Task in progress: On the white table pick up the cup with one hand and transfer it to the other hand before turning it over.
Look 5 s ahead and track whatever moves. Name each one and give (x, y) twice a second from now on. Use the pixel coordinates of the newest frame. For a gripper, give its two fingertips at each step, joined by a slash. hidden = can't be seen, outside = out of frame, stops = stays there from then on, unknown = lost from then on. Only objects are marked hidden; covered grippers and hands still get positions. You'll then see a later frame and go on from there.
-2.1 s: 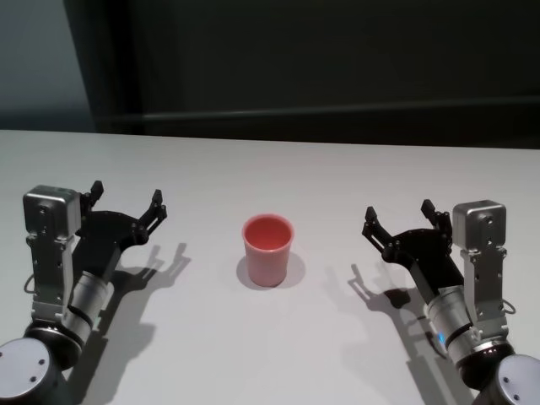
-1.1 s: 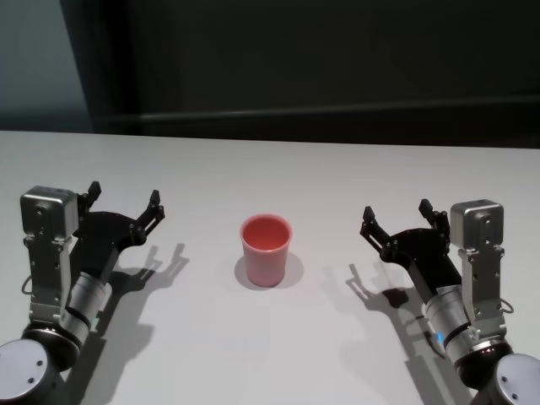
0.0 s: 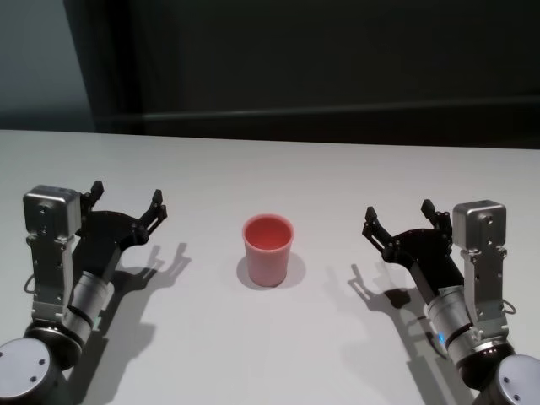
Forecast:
robot's left gripper: (99, 185)/(153, 193) (99, 185)/(153, 193) (99, 185)/(153, 193) (99, 185)/(153, 193) (99, 185)/(153, 193) (100, 185)/(154, 194) (97, 180)/(152, 191) (85, 156)/(141, 174) (100, 120)/(153, 152) (138, 101)/(180, 150) (180, 103)/(203, 164)

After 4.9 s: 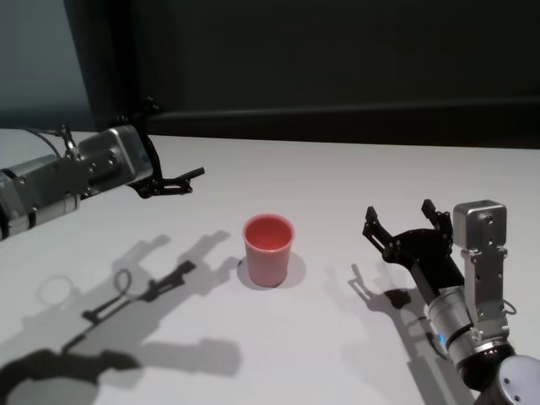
robot's left gripper: (172, 102)/(199, 161) (211, 114)/(219, 178) (238, 144)/(230, 206) (250, 166)/(232, 225) (252, 185)/(226, 238) (257, 200)/(225, 249) (266, 210)/(231, 256) (269, 220)/(232, 263) (270, 226)/(233, 267) (273, 230)/(236, 271) (275, 235)/(238, 275)

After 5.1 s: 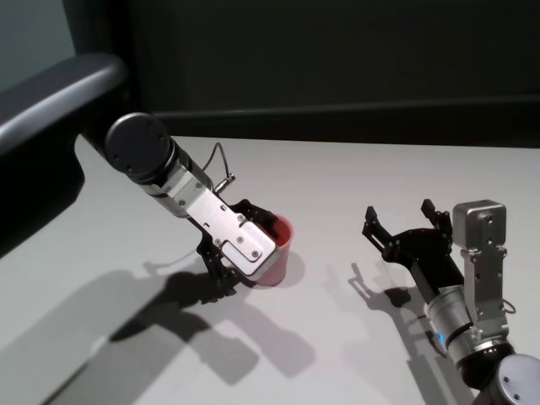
pink plastic cup: (267, 249) (265, 248) (262, 246) (261, 245) (264, 239) (276, 225) (281, 180) (304, 155) (335, 150) (355, 138) (360, 115)
robot's left gripper: (275, 235)/(238, 276) (273, 238)/(239, 275) (266, 243)/(242, 269) (258, 251)/(247, 263) (258, 256)/(254, 260) (266, 244)/(264, 247) (278, 205)/(276, 209) (300, 175)/(299, 179) (333, 172)/(334, 176) (358, 156)/(358, 160) (361, 135)/(362, 139)

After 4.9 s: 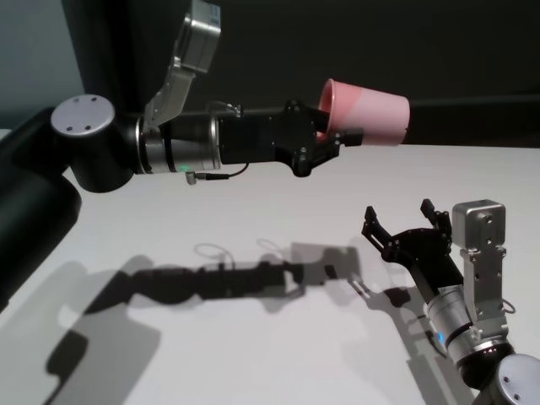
pink plastic cup: (362, 114) (351, 116) (339, 114) stops
robot's left gripper: (362, 138)/(363, 141) (352, 134)/(353, 137) (341, 131)/(342, 135) stops
robot's right gripper: (371, 208)/(423, 202) (371, 208)/(423, 202) (371, 208)/(423, 202) (371, 208)/(423, 202) (371, 207)/(423, 202) (368, 197)/(419, 193) (381, 178)/(430, 181) (405, 168)/(447, 180) (413, 156)/(448, 172) (419, 143)/(446, 160) (421, 131)/(441, 150)

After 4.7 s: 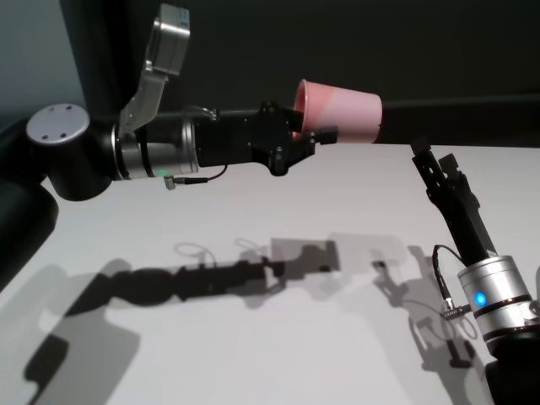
robot's right gripper: (421, 138)/(445, 156) (420, 125)/(436, 145) (424, 109)/(430, 131) (425, 96)/(425, 123) (418, 91)/(414, 121) (405, 89)/(399, 120) (392, 90)/(383, 122) (384, 89)/(373, 121) (377, 84)/(364, 115) (374, 82)/(360, 114) (371, 86)/(358, 118)

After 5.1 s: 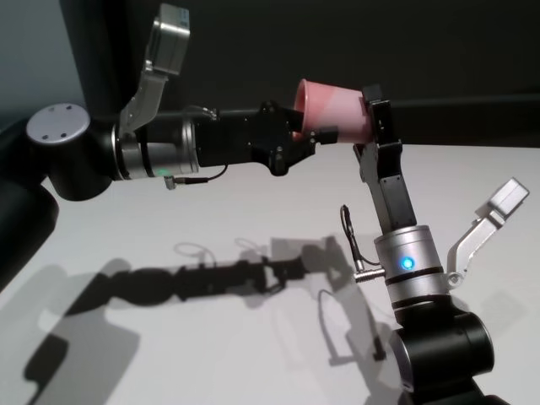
robot's left gripper: (340, 130)/(341, 134) (340, 130)/(341, 134) (340, 130)/(341, 134) (340, 130)/(341, 134) (340, 130)/(341, 134) (340, 129)/(342, 134) (342, 124)/(347, 140) (337, 118)/(346, 150) (318, 118)/(332, 161) (289, 119)/(307, 162) (248, 119)/(273, 158)

